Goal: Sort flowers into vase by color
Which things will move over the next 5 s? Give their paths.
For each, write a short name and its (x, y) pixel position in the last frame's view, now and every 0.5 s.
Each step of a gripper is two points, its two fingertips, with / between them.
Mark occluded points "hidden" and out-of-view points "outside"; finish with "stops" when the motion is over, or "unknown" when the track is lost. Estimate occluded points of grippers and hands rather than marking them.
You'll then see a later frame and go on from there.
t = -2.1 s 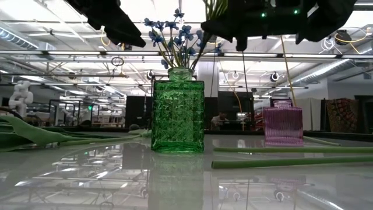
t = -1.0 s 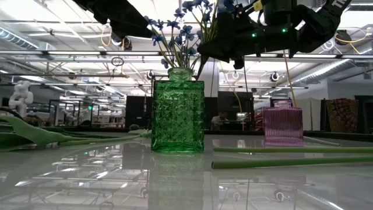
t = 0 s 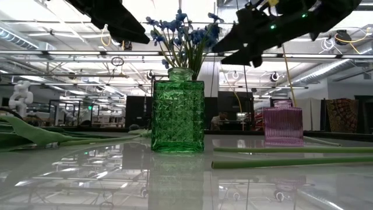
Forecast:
blue flower bunch: (12, 142) (12, 142) (12, 142) (12, 142) (12, 142) (11, 142) (8, 137) (11, 67) hidden hidden (184, 15)
dark purple tulip: (38, 134) (38, 134) (38, 134) (38, 134) (38, 134) (37, 134) (30, 133) (24, 133) stops
robot's left gripper: (149, 41)/(144, 33) (118, 39)/(104, 22) (71, 71)/(29, 75) (57, 89)/(28, 95) (38, 110)/(2, 118) (23, 141)/outside (9, 140)/outside (14, 88)/(10, 88) outside outside outside
robot's right gripper: (213, 50)/(221, 62) (243, 42)/(247, 55) (249, 32)/(251, 47) (252, 39)/(254, 53) (252, 39)/(254, 53) (253, 40)/(254, 54) (253, 40)/(255, 54) (253, 41)/(255, 54) (251, 17)/(251, 35) outside outside

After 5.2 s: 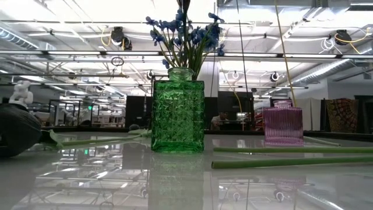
blue flower bunch: (184, 15) (175, 25) (176, 28) (177, 31) (178, 36) (173, 35) (171, 33) (171, 33) (171, 39) stops
robot's left gripper: outside (171, 2)/(171, 2) (173, 19)/(174, 19) (178, 38)/(179, 38) (179, 47)/(180, 47) (173, 55)/(177, 55) (172, 45)/(174, 45) (171, 47)/(175, 45) (165, 66)/(170, 67) (153, 41)/(155, 39) (167, 47)/(170, 45)

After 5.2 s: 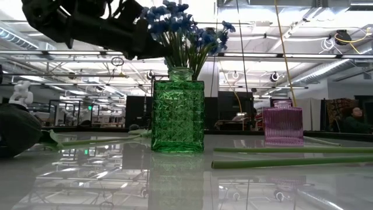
blue flower bunch: (174, 40) (180, 44) (187, 47) (192, 48) stops
dark purple tulip: (26, 132) (26, 132) (26, 132) (26, 132) (26, 132) (26, 132) (26, 132) (26, 132) (25, 132) (77, 133) (44, 55)
robot's left gripper: (170, 53)/(171, 53) (170, 62)/(171, 61) (167, 64)/(172, 64) (150, 68)/(155, 69) (133, 85)/(138, 81) (120, 107)/(115, 100) (64, 109)/(25, 102) (64, 130)/(27, 132) (64, 141)/(43, 144) (50, 142)/(47, 143) (47, 27)/(46, 26)
robot's right gripper: outside outside outside outside outside/(242, 1) outside/(247, 10) stops

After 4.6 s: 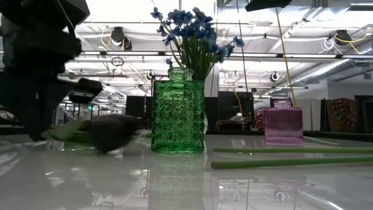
dark purple tulip: (90, 134) (32, 35) (97, 28) (161, 22) (175, 22) (180, 20) (203, 10) (231, 19) (259, 27) (280, 36) (271, 40)
robot's left gripper: (42, 139)/(40, 139) outside outside outside outside outside outside outside (170, 15)/(167, 8) (158, 45)/(154, 41) (158, 46)/(153, 41)
robot's right gripper: outside/(247, 10) outside/(245, 8) outside outside outside outside outside outside outside (272, 7)/(272, 7) (261, 28)/(262, 28)

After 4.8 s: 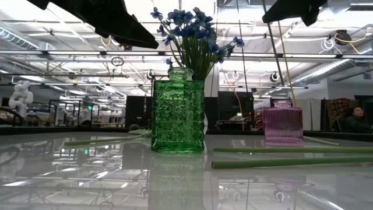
dark purple tulip: (273, 41) (269, 38) (264, 36) (258, 45) (251, 55) (248, 60) stops
robot's left gripper: (158, 46)/(153, 41) (158, 46)/(153, 41) (158, 46)/(153, 41) (158, 46)/(153, 41) (158, 46)/(153, 41) (158, 46)/(153, 41) (152, 54)/(147, 50) (139, 63)/(131, 53) (130, 56)/(116, 42) (135, 71)/(121, 59) (134, 68)/(119, 55)
robot's right gripper: (263, 21)/(263, 21) (261, 32)/(261, 32) (259, 38)/(259, 38) (256, 48)/(256, 48) (256, 51)/(257, 52) (267, 37)/(269, 43) (283, 12)/(282, 23) outside/(347, 12) outside outside outside

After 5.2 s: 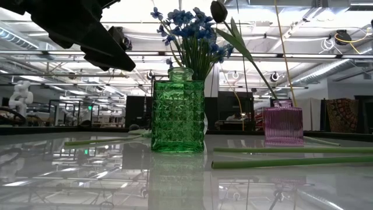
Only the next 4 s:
long green flower stem: (293, 162) (298, 165) (303, 114) hidden (288, 12) (287, 10) (287, 9) (287, 9) (281, 15)
long green flower stem: (293, 150) (294, 152) (300, 130) (295, 149) stops
robot's left gripper: (134, 68)/(119, 54) (135, 67)/(120, 53) (142, 55)/(128, 39) outside outside (237, 9)/outside (236, 35)/(242, 28) (237, 33)/(240, 30) (238, 32)/(238, 32)

